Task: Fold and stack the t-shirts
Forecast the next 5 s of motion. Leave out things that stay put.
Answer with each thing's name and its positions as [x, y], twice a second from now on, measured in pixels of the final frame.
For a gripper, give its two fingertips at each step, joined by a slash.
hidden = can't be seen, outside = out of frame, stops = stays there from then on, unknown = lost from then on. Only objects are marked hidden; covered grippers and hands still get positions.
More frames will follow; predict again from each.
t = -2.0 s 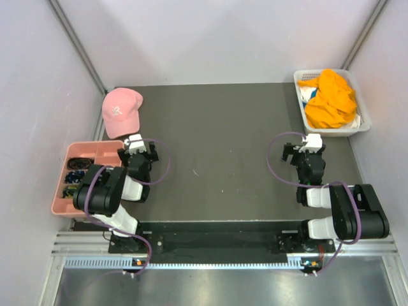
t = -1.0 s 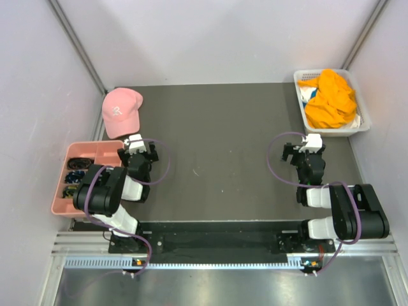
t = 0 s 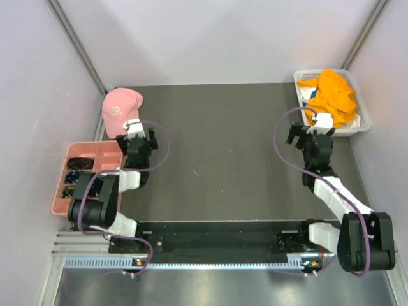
robot's left gripper: [129, 141]/[149, 136] [147, 124]/[166, 119] [190, 123]/[204, 122] [213, 123]/[218, 122] [231, 110]/[249, 107] [231, 115]/[251, 113] [224, 125]/[243, 120] [212, 124]/[233, 119] [184, 145]/[206, 142] [176, 154]/[199, 152] [174, 155]/[196, 155]
robot's right gripper: [292, 128]/[315, 131] [294, 119]/[316, 125] [298, 113]/[321, 120] [287, 117]/[308, 125] [245, 125]/[267, 135] [252, 126]/[272, 139] [259, 123]/[277, 137] [266, 122]/[285, 136] [296, 104]/[319, 112] [306, 87]/[328, 92] [320, 94]/[340, 99]

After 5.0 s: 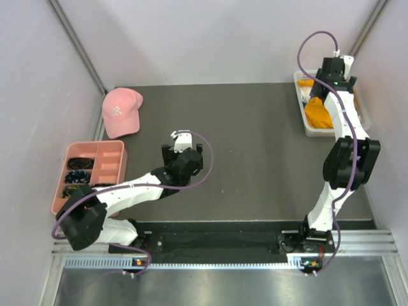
orange t-shirt: [330, 101] [330, 101] [330, 101] [330, 101] [328, 100] [313, 98] [292, 107] [262, 115] [241, 133] [236, 138] [233, 152]
robot's left gripper: [174, 155]/[196, 155] [172, 155]/[195, 154] [172, 155]/[194, 155] [172, 158]/[194, 158] [171, 158]/[192, 158] [170, 158]/[192, 158] [170, 153]/[192, 152] [167, 154]/[189, 153] [152, 149]/[175, 145] [133, 147]/[156, 139] [136, 148]/[159, 140]
robot's right gripper: [320, 94]/[340, 99] [315, 103]/[333, 107] [324, 105]/[326, 106] [324, 107]/[324, 107] [341, 75]/[341, 75] [317, 65]/[317, 65] [288, 63]/[288, 63] [248, 77]/[248, 77] [231, 95]/[231, 95] [216, 108]/[216, 108] [223, 131]/[245, 122]

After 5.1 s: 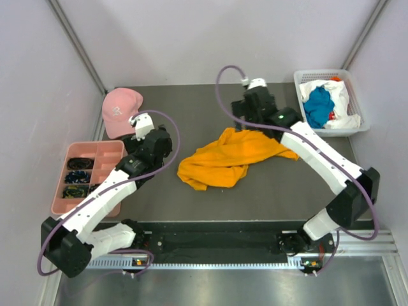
orange t-shirt: [232, 157] [232, 157] [232, 157] [232, 157] [232, 157] [232, 157] [232, 157] [232, 157] [232, 157] [235, 144] [239, 129]
robot's left gripper: [137, 148]/[160, 141] [142, 148]/[165, 142] [146, 148]/[168, 142] [146, 148]/[168, 143] [146, 149]/[169, 144] [159, 166]/[178, 163] [166, 174]/[183, 171] [172, 170]/[188, 167] [183, 169]/[183, 169] [185, 139]/[185, 139] [176, 113]/[176, 113]
robot's right gripper: [240, 122]/[263, 118] [268, 136]/[291, 139] [270, 147]/[288, 152] [268, 148]/[285, 153] [273, 153]/[275, 153] [273, 147]/[273, 147] [272, 146]/[272, 146] [272, 146]/[272, 146] [273, 147]/[273, 147] [280, 121]/[280, 121] [301, 97]/[301, 97]

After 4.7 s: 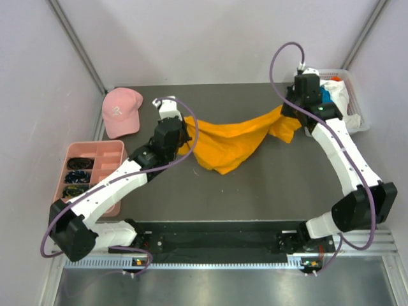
orange t-shirt: [236, 138] [240, 124] [233, 125] [233, 126] [233, 127] [229, 136] [222, 148] [217, 158] [221, 160] stops
robot's left gripper: [185, 124]/[185, 124] [170, 110]/[170, 110] [159, 104]/[159, 104] [153, 103]/[153, 103] [156, 100]/[156, 100] [160, 103]/[160, 103] [145, 114]/[145, 114] [152, 129]/[152, 129] [165, 139]/[165, 139] [166, 126]/[172, 124] [150, 132]/[172, 126]
robot's right gripper: [286, 108]/[286, 108] [305, 98]/[305, 98] [309, 99]/[309, 99] [308, 99]/[308, 99] [302, 103]/[302, 103] [292, 103]/[292, 103] [309, 113]/[309, 113] [288, 134]/[288, 134] [279, 141]/[279, 141] [274, 136]/[274, 136] [274, 136]/[274, 136]

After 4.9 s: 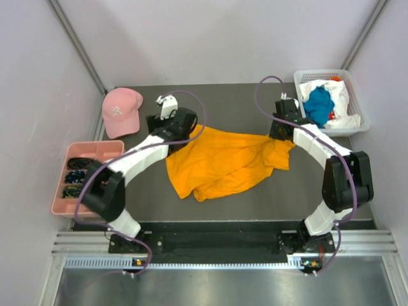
robot's left gripper: [151, 130]/[171, 125] [162, 163]/[184, 161] [173, 194]/[192, 197] [176, 198]/[194, 203] [174, 195]/[192, 199] [177, 194]/[193, 197] [174, 193]/[186, 195] [181, 194]/[183, 195] [182, 194]/[182, 194] stops
robot's right gripper: [274, 136]/[274, 136] [274, 137]/[274, 137] [274, 137]/[274, 137] [273, 137]/[273, 137] [272, 138]/[272, 138] [272, 138]/[272, 138] [272, 139]/[272, 139] [272, 139]/[272, 139] [270, 139]/[273, 140] [273, 142]/[289, 147] [279, 158]/[295, 165]

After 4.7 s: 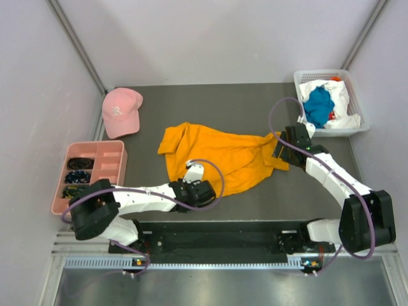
orange t-shirt: [222, 159] [222, 159] [222, 159] [222, 159] [222, 159] [223, 158] [229, 154] [235, 150] [241, 146] [237, 142] [235, 140]
robot's left gripper: [184, 193]/[184, 193] [185, 193]/[185, 193] [185, 193]/[185, 193] [185, 193]/[185, 193] [186, 193]/[186, 193] [189, 186]/[189, 186] [188, 150]/[188, 150] [155, 125]/[155, 125] [138, 110]/[138, 110] [146, 95]/[146, 95] [142, 107]/[142, 107]
robot's right gripper: [278, 154]/[294, 160] [283, 161]/[298, 170] [280, 163]/[293, 170] [281, 161]/[288, 165] [282, 164]/[282, 164] [287, 160]/[287, 160] [305, 117]/[305, 117] [321, 107]/[321, 107] [326, 94]/[326, 94] [321, 65]/[321, 65] [312, 94]/[312, 94]

